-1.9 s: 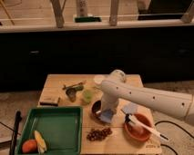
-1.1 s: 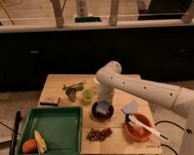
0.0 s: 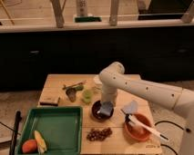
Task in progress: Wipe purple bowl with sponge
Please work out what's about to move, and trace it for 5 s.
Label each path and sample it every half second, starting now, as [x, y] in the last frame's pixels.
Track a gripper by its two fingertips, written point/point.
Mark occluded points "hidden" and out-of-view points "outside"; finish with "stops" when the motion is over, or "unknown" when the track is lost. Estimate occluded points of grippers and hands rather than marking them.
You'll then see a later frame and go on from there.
blue sponge: [106, 109] [99, 108] [103, 115] [106, 110] [100, 109] [101, 115] [105, 111] [100, 111] [99, 113] [104, 112] [104, 108]
robot's right gripper: [107, 105]/[106, 105] [101, 105]/[100, 105] [103, 113]/[102, 113] [107, 107]/[106, 107] [101, 106]/[100, 106] [101, 112]/[100, 112] [107, 109]/[106, 109] [100, 104]/[98, 104] [97, 112]/[96, 112] [107, 110]/[105, 110] [102, 104]/[101, 104]

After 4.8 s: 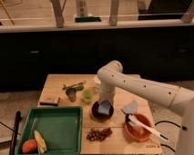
robot's right gripper: [105, 105]/[104, 105] [99, 106]/[98, 106] [102, 108]/[101, 108] stops

